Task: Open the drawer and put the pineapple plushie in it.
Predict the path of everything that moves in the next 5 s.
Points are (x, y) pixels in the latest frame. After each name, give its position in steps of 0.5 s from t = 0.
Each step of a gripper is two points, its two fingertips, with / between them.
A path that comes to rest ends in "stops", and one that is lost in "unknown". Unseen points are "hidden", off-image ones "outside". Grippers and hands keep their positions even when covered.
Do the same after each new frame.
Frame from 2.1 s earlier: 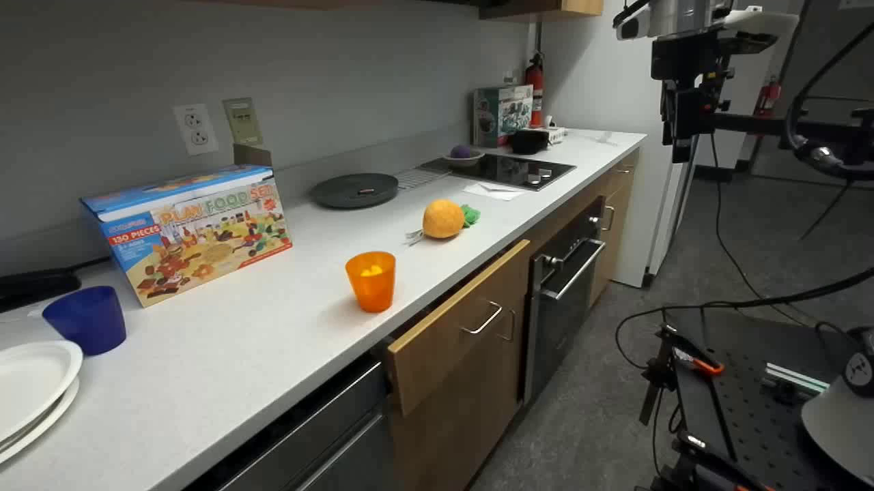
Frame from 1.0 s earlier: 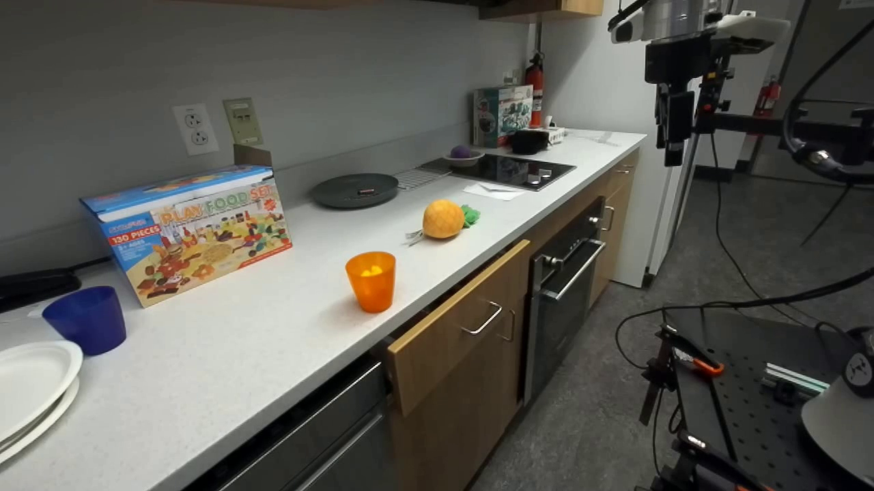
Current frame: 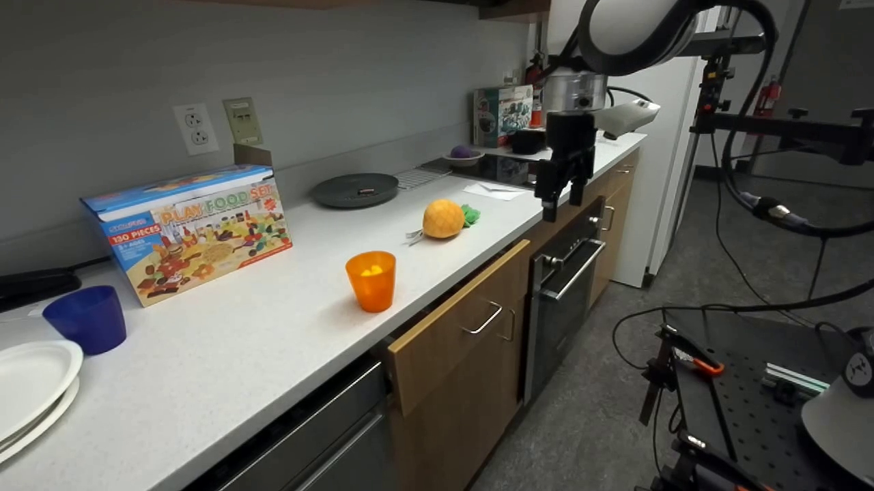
gripper: (575, 203)/(551, 218) (548, 239)/(514, 251) (543, 271)/(504, 279) (540, 281)/(499, 288) (545, 288)/(504, 296) (553, 317)/(511, 321) (546, 322)/(504, 321) (544, 321)/(502, 318) (542, 314)/(500, 309) (536, 313)/(495, 306) (534, 317)/(494, 308)

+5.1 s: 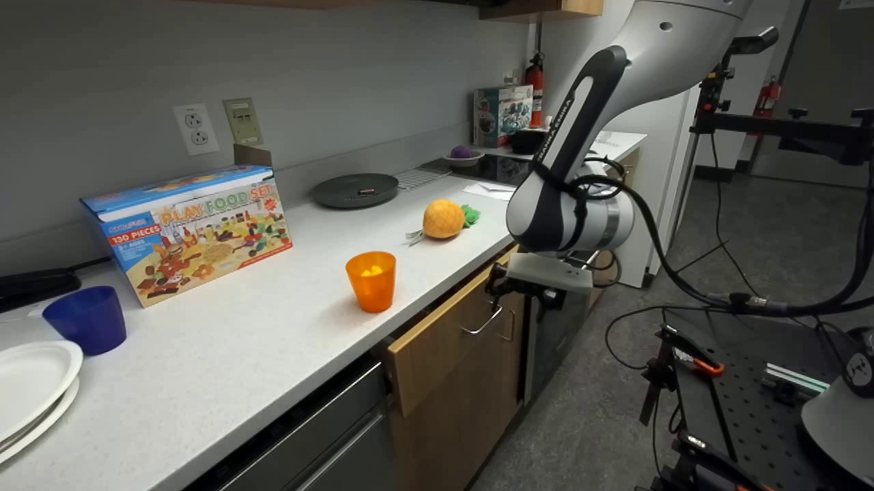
gripper: (536, 319)/(494, 310) (535, 325)/(494, 315) (549, 347)/(506, 337) (600, 395)/(551, 388) (607, 353)/(559, 348) (581, 296)/(539, 289) (561, 263)/(521, 253) (530, 245)/(491, 233) (526, 261)/(485, 248) (533, 272)/(492, 260) (525, 282)/(485, 271)

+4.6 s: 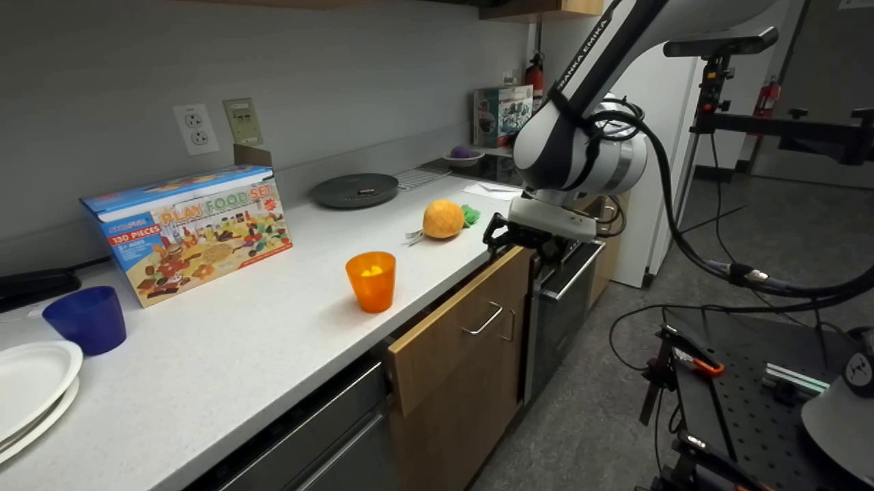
wooden drawer with metal handle: (462, 322) (462, 322) (462, 322) (463, 325) (466, 330) (476, 339) (493, 350) (505, 358) (516, 366) stops
gripper: (532, 275)/(491, 263) (524, 283)/(484, 272) (522, 284)/(482, 272) (522, 289)/(482, 275) (528, 301)/(488, 286) (551, 311)/(508, 295) (594, 324)/(547, 312) (617, 322)/(568, 322) (661, 279)/(610, 295) (645, 217)/(601, 240) (645, 218)/(601, 241)

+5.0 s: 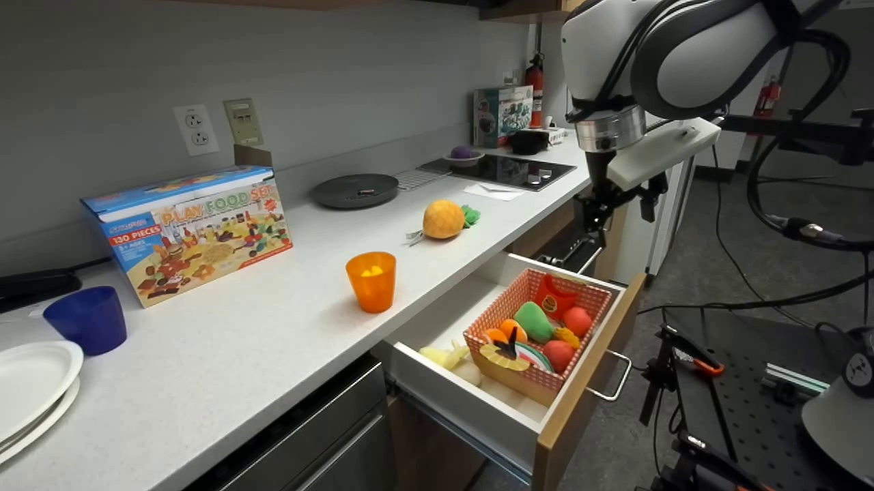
pineapple plushie: (448, 218) (448, 218) (448, 218) (448, 218) (448, 218) (448, 218) (448, 218) (447, 219) (447, 221) (457, 231) (494, 262)
gripper: (645, 218)/(601, 241) (620, 211)/(580, 230) (564, 180)/(534, 194) (514, 180)/(489, 191) (516, 182)/(490, 194) (495, 177)/(471, 189) (461, 183)/(439, 195) (454, 198)/(434, 211) (444, 209)/(431, 217) (451, 223)/(447, 225) (491, 254)/(488, 256)

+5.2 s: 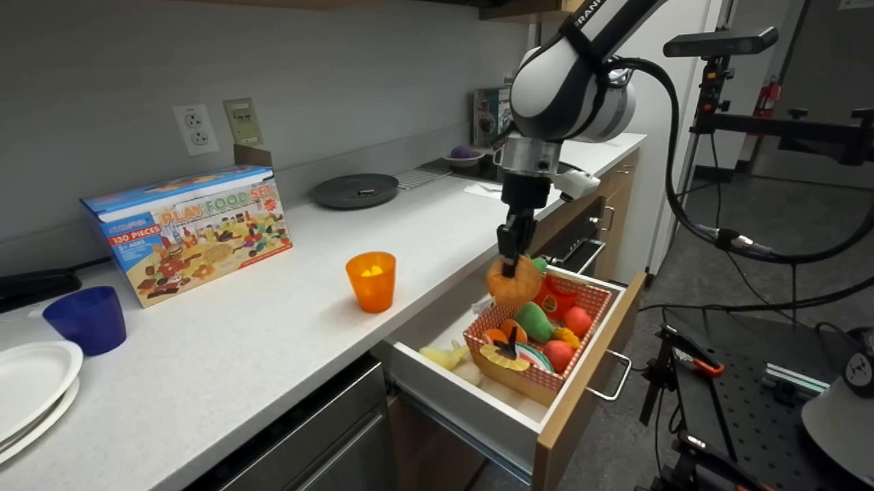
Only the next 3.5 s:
pineapple plushie: (516, 280) (544, 296) (537, 296) (541, 303) (545, 311) stops
gripper: (512, 272)/(509, 274) (541, 290)/(537, 292) (533, 288)/(528, 292) (530, 268)/(517, 284) (525, 223)/(506, 240) (528, 203)/(506, 217) (539, 211)/(519, 226) (540, 211)/(520, 226)

